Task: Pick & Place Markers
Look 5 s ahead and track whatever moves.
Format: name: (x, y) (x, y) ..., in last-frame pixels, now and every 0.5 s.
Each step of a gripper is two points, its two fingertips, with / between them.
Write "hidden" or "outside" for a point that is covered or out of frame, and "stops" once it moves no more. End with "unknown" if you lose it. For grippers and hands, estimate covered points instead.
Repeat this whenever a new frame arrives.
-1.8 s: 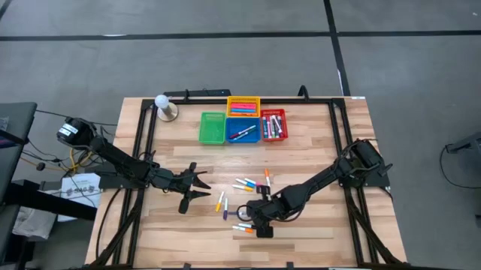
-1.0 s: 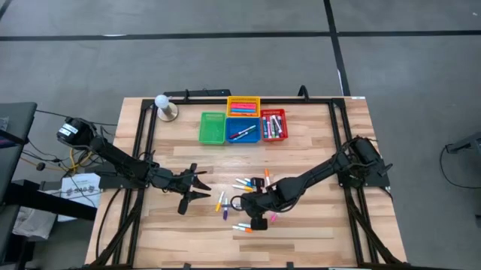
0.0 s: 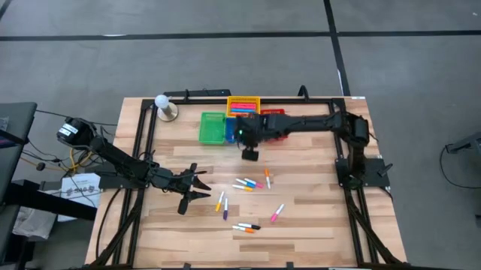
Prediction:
robot's left gripper: (212, 190)/(211, 195) (212, 190)/(211, 195) (212, 190)/(211, 195) (209, 195)/(208, 200) (202, 197)/(202, 201) (198, 196)/(197, 201) (200, 194)/(200, 198) (200, 202)/(200, 207) (218, 191)/(219, 196) (219, 206)/(217, 211) (221, 200)/(220, 205)
robot's right gripper: (245, 142)/(245, 140) (248, 125)/(249, 123) (248, 129)/(249, 127) (243, 146)/(244, 144) (247, 139)/(248, 137) (254, 138)/(255, 135) (249, 183)/(248, 180) (247, 194)/(247, 191) (252, 197)/(252, 194) (259, 175)/(260, 173) (269, 170)/(269, 170)

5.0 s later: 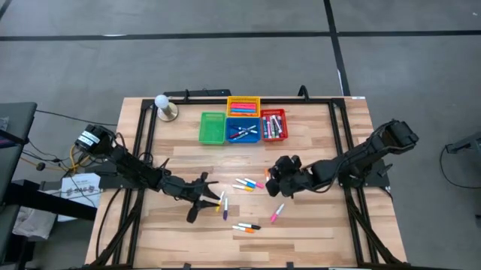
white marker with pink cap: (277, 213) (277, 213) (279, 214) (279, 213) (278, 213) (277, 213) (277, 213) (276, 213) (273, 215) (270, 217) (256, 212)
robot's right gripper: (269, 170)/(269, 170) (273, 212)/(271, 208) (277, 219)/(276, 216) (273, 217)/(272, 214) (274, 208)/(273, 205) (280, 211)/(279, 208) (277, 212)/(276, 208) (280, 213)/(277, 205) (275, 214)/(273, 208) (273, 214)/(271, 209) (266, 213)/(265, 211)

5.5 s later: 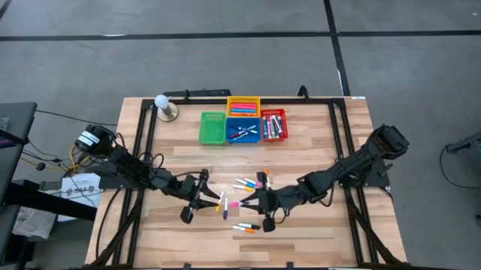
white marker with pink cap: (240, 204) (238, 201) (236, 198) (235, 192) (234, 188) (234, 186) (230, 186) (224, 177) (225, 162) hidden hidden
robot's left gripper: (221, 199)/(219, 204) (225, 195)/(223, 204) (231, 183)/(229, 195) (233, 186)/(231, 198) (235, 180)/(233, 192) (237, 178)/(235, 189) (237, 182)/(236, 185) (238, 177)/(238, 180) (224, 129)/(225, 131) (216, 117)/(217, 118) (216, 119)/(220, 124)
robot's right gripper: (242, 206)/(241, 203) (234, 199)/(234, 197) (233, 197)/(232, 195) (231, 192)/(230, 190) (230, 190)/(230, 188) (230, 190)/(230, 188) (230, 191)/(230, 187) (233, 186)/(233, 176) (255, 159)/(258, 149) (258, 156)/(261, 151) (257, 158)/(260, 153)

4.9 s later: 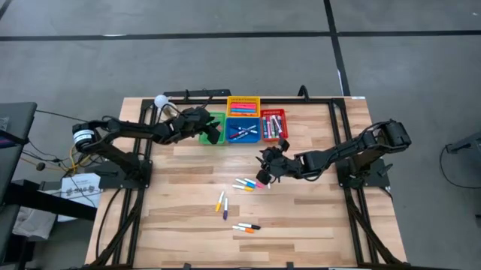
white marker with orange cap: (268, 178) (268, 178) (268, 178) hidden hidden hidden hidden hidden (226, 127) (218, 127) (213, 130)
robot's left gripper: (215, 119)/(219, 123) (218, 156)/(219, 163) (208, 190)/(208, 199) (211, 187)/(211, 195) stops
robot's right gripper: (256, 157)/(259, 152) (265, 165)/(269, 161) (265, 167)/(268, 164) (262, 170)/(266, 167) (263, 177)/(269, 173) (263, 177)/(268, 173) (266, 175)/(267, 175) (262, 168)/(263, 167) (228, 142)/(229, 140) (211, 123)/(212, 122) (208, 125)/(210, 122)

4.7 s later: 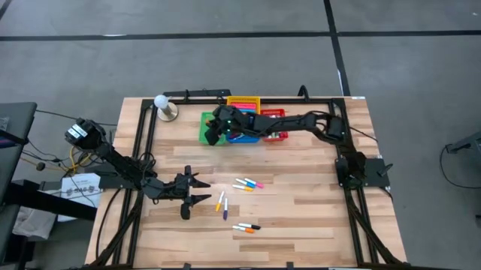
robot's left gripper: (212, 187)/(212, 195) (212, 187)/(212, 195) (212, 188)/(212, 197) (212, 195)/(211, 203) (217, 189)/(219, 196) (222, 196)/(225, 201) (220, 194)/(222, 198) (220, 194)/(222, 198) (220, 193)/(223, 199) (218, 192)/(222, 198) (218, 191)/(221, 196)
robot's right gripper: (206, 125)/(208, 124) (207, 123)/(211, 119) (235, 136)/(238, 128) (268, 167)/(269, 160) (273, 176)/(276, 171) (270, 181)/(273, 176) (271, 186)/(274, 180) stops

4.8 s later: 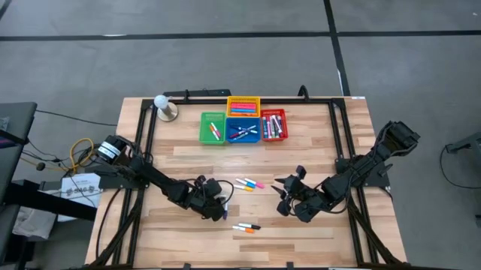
white marker with yellow cap: (220, 201) (220, 201) (220, 201) hidden hidden hidden hidden hidden (214, 127) stops
robot's left gripper: (218, 191)/(222, 197) (219, 191)/(220, 194) (219, 190)/(220, 191) (219, 190)/(220, 191) (222, 184)/(223, 185) (219, 138)/(221, 140) (214, 111)/(216, 113) (220, 130)/(222, 133) (217, 186)/(218, 189) (219, 181)/(220, 183) (225, 177)/(227, 179)
robot's right gripper: (272, 186)/(274, 181) (272, 186)/(275, 180) (271, 185)/(274, 180) (271, 184)/(274, 179) (271, 184)/(274, 179) (271, 183)/(274, 177) (271, 181)/(273, 175) (271, 181)/(274, 176) (265, 195)/(266, 189) (256, 202)/(257, 195) (253, 194)/(255, 187)

